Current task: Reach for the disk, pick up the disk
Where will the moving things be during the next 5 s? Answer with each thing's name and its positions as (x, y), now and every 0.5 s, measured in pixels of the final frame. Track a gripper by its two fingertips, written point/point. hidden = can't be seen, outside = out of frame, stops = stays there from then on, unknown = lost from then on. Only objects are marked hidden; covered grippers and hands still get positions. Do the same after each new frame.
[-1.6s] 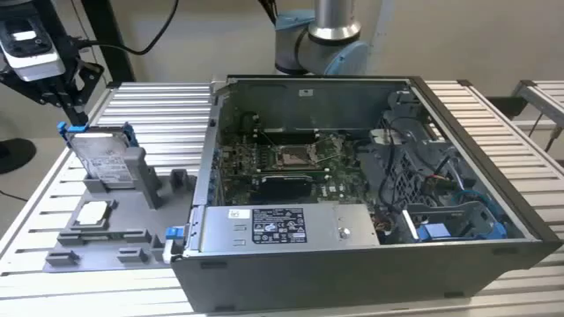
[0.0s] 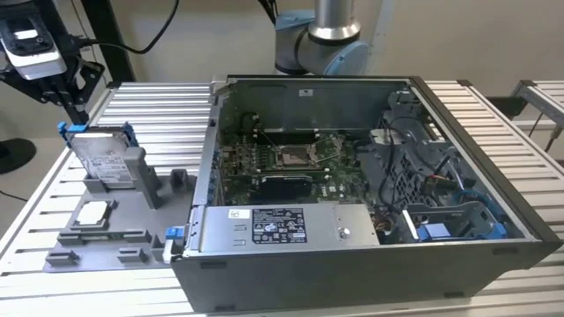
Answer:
gripper: (85, 123)/(85, 123) (89, 114)/(89, 114) (81, 114)/(81, 114) (70, 115)/(70, 115) stops

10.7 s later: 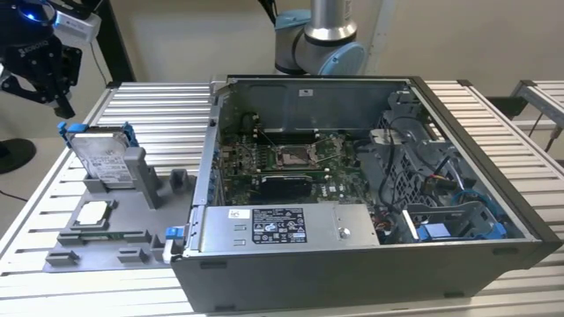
gripper: (68, 117)/(68, 117) (70, 117)/(70, 117) (72, 118)/(72, 118) (74, 119)/(74, 119) (74, 119)/(74, 119) (74, 119)/(74, 119) (74, 119)/(74, 119) (88, 96)/(51, 129) (88, 97)/(51, 130) (89, 100)/(54, 133) (90, 104)/(59, 137)

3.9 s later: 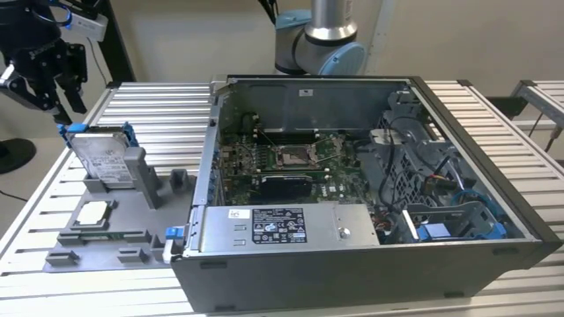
gripper: (88, 97)/(51, 129) (89, 99)/(53, 132) (90, 103)/(58, 136) (91, 107)/(62, 141) (92, 111)/(65, 145) (94, 115)/(68, 150) (95, 119)/(70, 154) (96, 124)/(72, 158) (98, 127)/(75, 162) (99, 131)/(77, 166) (101, 135)/(80, 169)

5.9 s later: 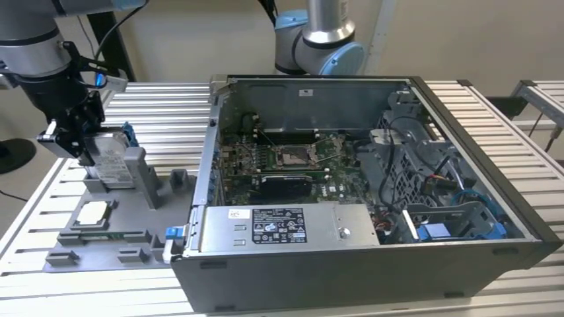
hard disk in blue caddy: (106, 156) (106, 156) (106, 156) (106, 156) (107, 157) (105, 154) (104, 151) (102, 148) (101, 144) (99, 140) (97, 135)
gripper: (103, 136)/(83, 171) (96, 158)/(96, 158) (96, 158)/(96, 158) (96, 158)/(96, 158) (96, 158)/(96, 158) (96, 157)/(96, 157) (94, 154)/(94, 154) (91, 149)/(91, 149) (89, 145)/(89, 145) (86, 140)/(86, 140) (83, 134)/(83, 134)

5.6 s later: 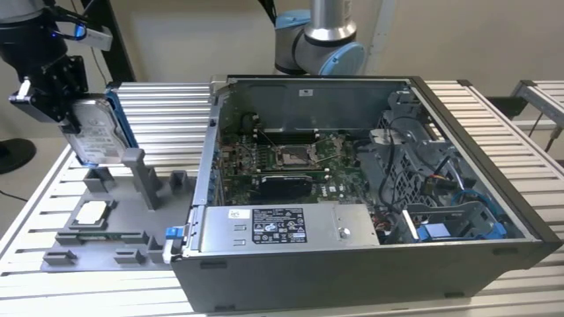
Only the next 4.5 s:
hard disk in blue caddy: (94, 129) (92, 124) (90, 118) (88, 111) (85, 104) (81, 96) (77, 86) (72, 77) (68, 68) (64, 63)
gripper: (79, 127)/(79, 127) (76, 121)/(76, 121) (72, 115)/(72, 115) (68, 108)/(68, 108) (64, 101)/(64, 101) (59, 92)/(59, 92) (54, 83)/(54, 83) (48, 73)/(48, 73) (43, 63)/(43, 63) (38, 54)/(38, 54)

